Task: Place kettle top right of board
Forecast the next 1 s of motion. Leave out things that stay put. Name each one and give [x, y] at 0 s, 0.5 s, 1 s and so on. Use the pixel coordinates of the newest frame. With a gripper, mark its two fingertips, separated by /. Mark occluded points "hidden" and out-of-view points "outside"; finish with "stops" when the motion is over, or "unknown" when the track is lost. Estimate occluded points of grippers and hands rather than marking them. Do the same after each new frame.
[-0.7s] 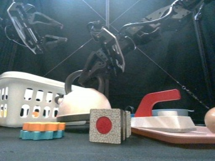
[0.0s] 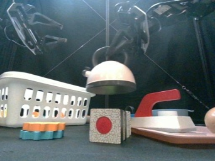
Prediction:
pink toy kettle with gray handle: [110, 73] [141, 74] [150, 100]
right gripper: [107, 57]/[109, 55] [137, 66]/[139, 64] [142, 94]/[144, 92]

